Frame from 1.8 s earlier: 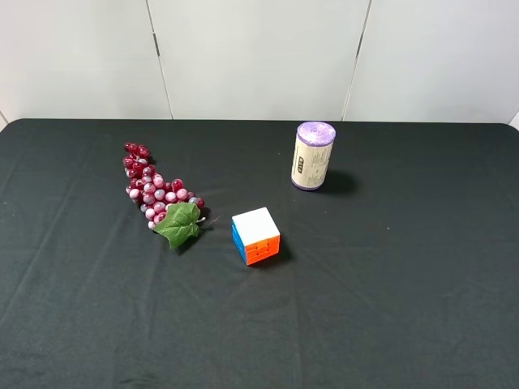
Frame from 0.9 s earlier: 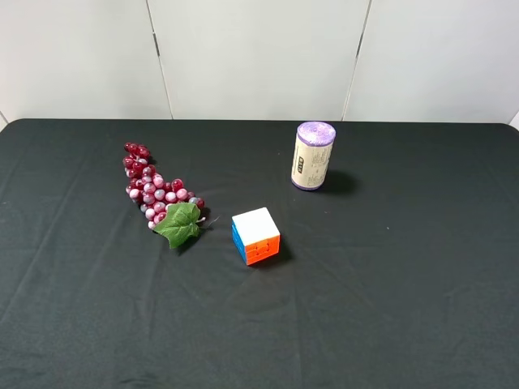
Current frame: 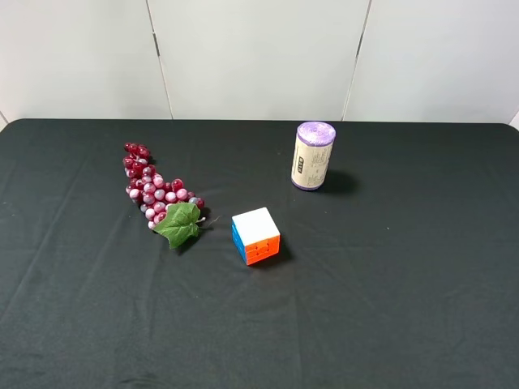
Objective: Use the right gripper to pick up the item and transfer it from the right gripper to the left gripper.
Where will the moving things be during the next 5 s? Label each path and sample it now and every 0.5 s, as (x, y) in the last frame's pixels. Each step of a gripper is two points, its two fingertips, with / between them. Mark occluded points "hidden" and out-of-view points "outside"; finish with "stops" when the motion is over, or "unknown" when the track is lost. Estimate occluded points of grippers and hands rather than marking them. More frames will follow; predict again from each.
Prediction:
right gripper: outside outside outside outside (331, 121)/(364, 94) (318, 133)/(350, 109) (308, 140)/(340, 118) (303, 146)/(335, 125) (299, 157)/(330, 136) (297, 162)/(327, 141) (299, 161)/(325, 142)

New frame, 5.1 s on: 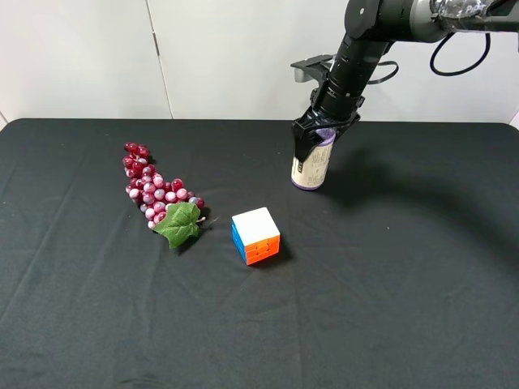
purple bag roll with cream label: (313, 156) (317, 138) (322, 121) (330, 113) (338, 105) (319, 110) (281, 122) (269, 111) (256, 99) (246, 90) (244, 87)
left gripper: outside outside outside outside outside outside outside outside outside (150, 176)/(104, 110) (202, 169)/(152, 103)
right gripper: (300, 160)/(324, 143) (304, 142)/(329, 125) (309, 125)/(335, 108) (318, 117)/(345, 97) (327, 109)/(355, 87) (310, 114)/(338, 89) (276, 130)/(303, 99) (261, 116)/(290, 87) (247, 103)/(276, 75) (235, 92)/(265, 65) (233, 90)/(263, 63)

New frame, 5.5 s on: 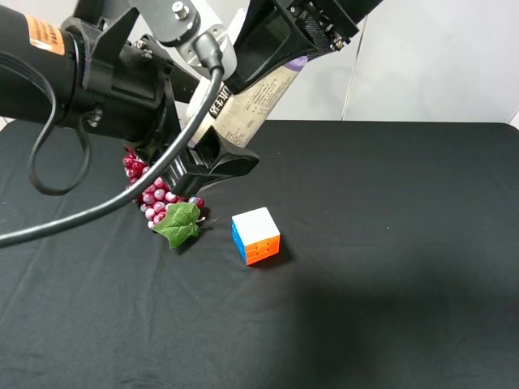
left gripper: (256, 161)/(203, 95) (253, 153)/(205, 97) (251, 145)/(208, 99) stops
right gripper: (231, 88)/(262, 62) (227, 88)/(266, 59) (223, 88)/(270, 57) (227, 87)/(278, 54) (261, 106)/(310, 68) (349, 190)/(392, 134) (438, 275)/(473, 201) (488, 322)/(517, 238) outside outside outside

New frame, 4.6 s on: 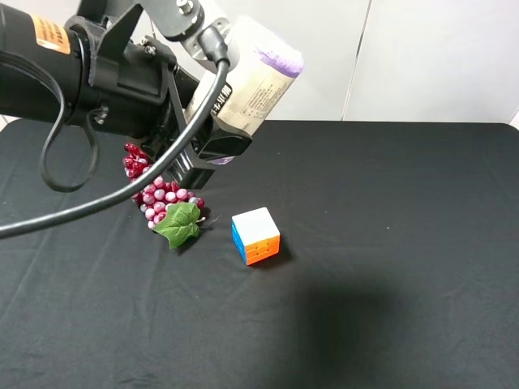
purple bag roll with cream label: (242, 89) (242, 90) (242, 90) (238, 82) (191, 79) (90, 85) (16, 96) (0, 146) (21, 180) (55, 190) (73, 196)
left gripper: (249, 142)/(209, 100) (249, 143)/(209, 101) (249, 143)/(209, 101) (242, 139)/(201, 94) (197, 132)/(153, 89) (105, 129)/(52, 91) (22, 133)/(7, 101) (1, 177)/(0, 150) (31, 204)/(0, 186) (73, 207)/(30, 201) (93, 209)/(49, 211)

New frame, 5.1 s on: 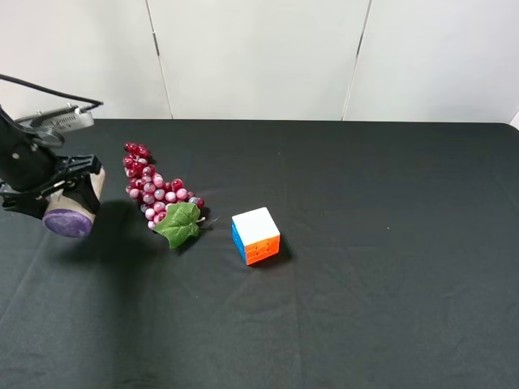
purple bag roll with cream label: (75, 197) (83, 198) (86, 195) (91, 196) stops
left gripper: (96, 210)/(52, 213) (104, 210)/(61, 216) (109, 204)/(60, 215) (112, 196)/(51, 212) (104, 188)/(41, 202) (97, 179)/(30, 191) (79, 168)/(5, 176) outside outside outside outside

